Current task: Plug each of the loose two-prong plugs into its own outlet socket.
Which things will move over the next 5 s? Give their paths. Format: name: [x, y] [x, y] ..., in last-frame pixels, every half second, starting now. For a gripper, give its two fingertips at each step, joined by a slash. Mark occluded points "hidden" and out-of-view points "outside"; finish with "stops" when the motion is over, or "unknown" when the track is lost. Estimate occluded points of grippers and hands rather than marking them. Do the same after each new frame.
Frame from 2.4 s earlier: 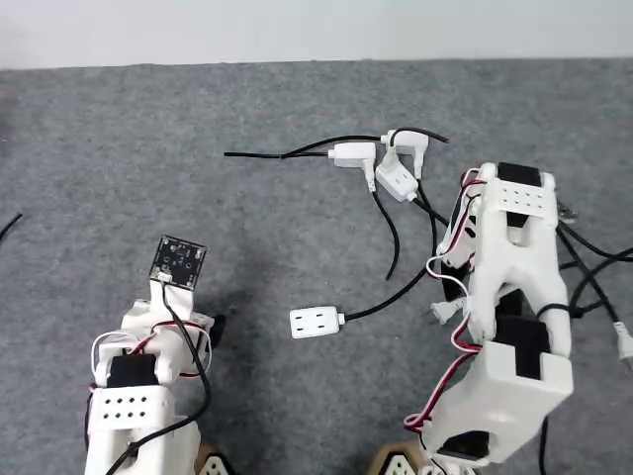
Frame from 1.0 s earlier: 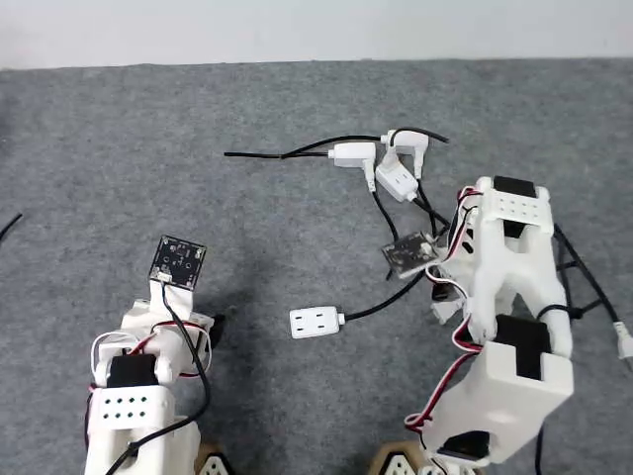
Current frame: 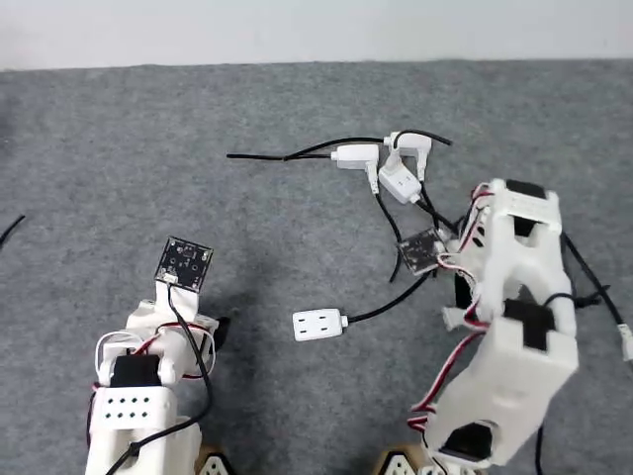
white two-prong plug with black cord: [458, 317] [409, 328] [402, 344] [402, 341] hidden hidden hidden hidden hidden hidden hidden
left gripper: [196, 313]/[228, 318] [196, 313]/[228, 318] [196, 313]/[228, 318] [196, 313]/[228, 318] [196, 313]/[228, 318] [196, 313]/[229, 318] [198, 313]/[231, 318] [254, 280]/[304, 293] [295, 294]/[343, 315] stops
right gripper: [461, 307]/[466, 328] [418, 318]/[418, 336] [411, 334]/[411, 354] [409, 336]/[410, 359] [402, 335]/[404, 356] [400, 325]/[405, 347] [395, 310]/[400, 332] [388, 299]/[385, 324] [358, 304]/[356, 329] [365, 316]/[359, 339] [366, 316]/[358, 339]

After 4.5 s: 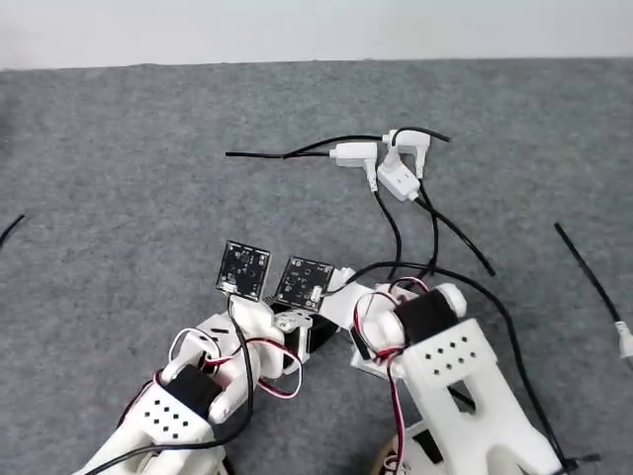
right gripper: [365, 316]/[359, 339] [366, 316]/[358, 339] [372, 309]/[363, 332] [375, 303]/[366, 327] [372, 305]/[363, 329] [375, 303]/[365, 327] [379, 302]/[368, 326] [381, 306]/[370, 330] [443, 297]/[433, 321] [423, 307]/[419, 332] [417, 302]/[411, 329]

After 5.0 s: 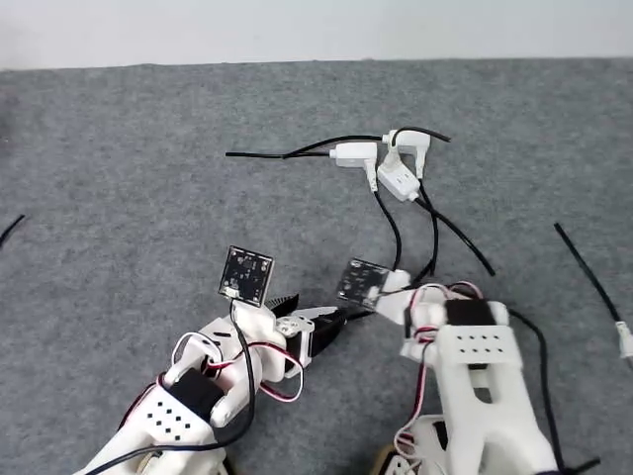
left gripper: [299, 294]/[347, 309] [301, 293]/[347, 311] [297, 289]/[344, 305] [293, 286]/[341, 300] [290, 282]/[337, 295] stops
right gripper: [417, 302]/[411, 329] [473, 296]/[463, 323] [450, 286]/[439, 312] [428, 277]/[415, 302] [405, 267]/[391, 292] [406, 270]/[389, 294] [405, 271]/[388, 295] [404, 271]/[386, 295] [400, 279]/[383, 302] [400, 287]/[385, 305] [406, 301]/[400, 322]

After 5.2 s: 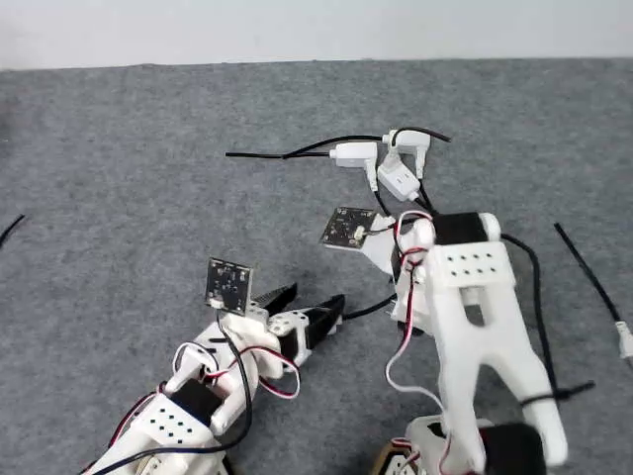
left gripper: [297, 283]/[344, 295] [319, 288]/[367, 302] [330, 295]/[372, 309] [333, 296]/[374, 311] [333, 293]/[376, 307] [332, 290]/[377, 304] [331, 290]/[375, 304] [321, 286]/[365, 297] [243, 261]/[286, 255] [156, 261]/[198, 239] [133, 263]/[179, 246]
right gripper: [409, 308]/[407, 331] [387, 309]/[383, 330] [380, 306]/[374, 327] [381, 308]/[375, 329] [384, 303]/[377, 323] [387, 298]/[379, 318] [386, 296]/[377, 316] [384, 295]/[375, 314] [381, 287]/[372, 306] [328, 273]/[327, 293] [292, 290]/[298, 311]

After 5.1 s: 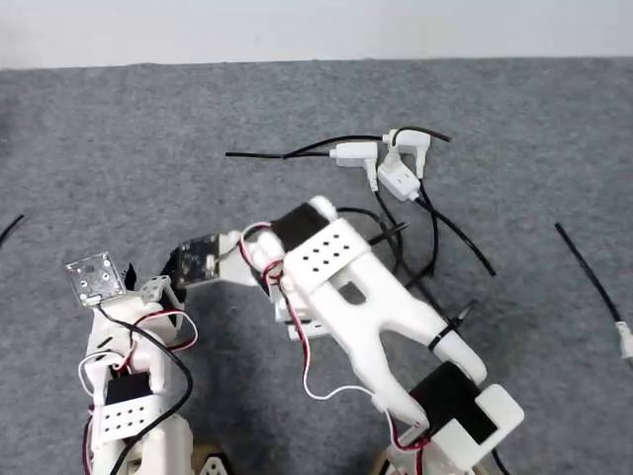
right gripper: [287, 295]/[293, 316] [290, 302]/[295, 322] [293, 308]/[298, 329] [291, 312]/[296, 333] [288, 313]/[294, 333] [286, 311]/[292, 333] [291, 313]/[297, 335] [296, 316]/[303, 341] [300, 310]/[308, 336] [303, 289]/[311, 314] [249, 196]/[255, 220]

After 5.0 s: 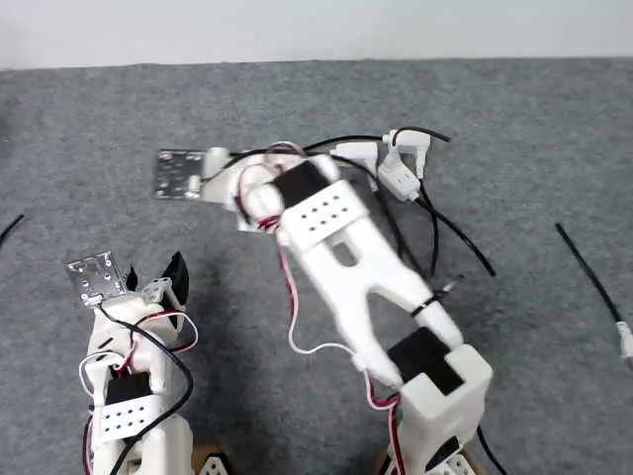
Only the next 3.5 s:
left gripper: [132, 266]/[179, 251] [132, 266]/[179, 251] [132, 266]/[179, 251] [132, 266]/[179, 251] [132, 266]/[179, 251] [132, 266]/[179, 251] [132, 266]/[179, 251] [107, 271]/[155, 256]
right gripper: [249, 196]/[255, 220] [193, 113]/[196, 144] [212, 76]/[193, 117] [244, 101]/[222, 137] [276, 127]/[251, 156] [350, 216]/[326, 241] [429, 302]/[394, 312] [472, 302]/[434, 305]

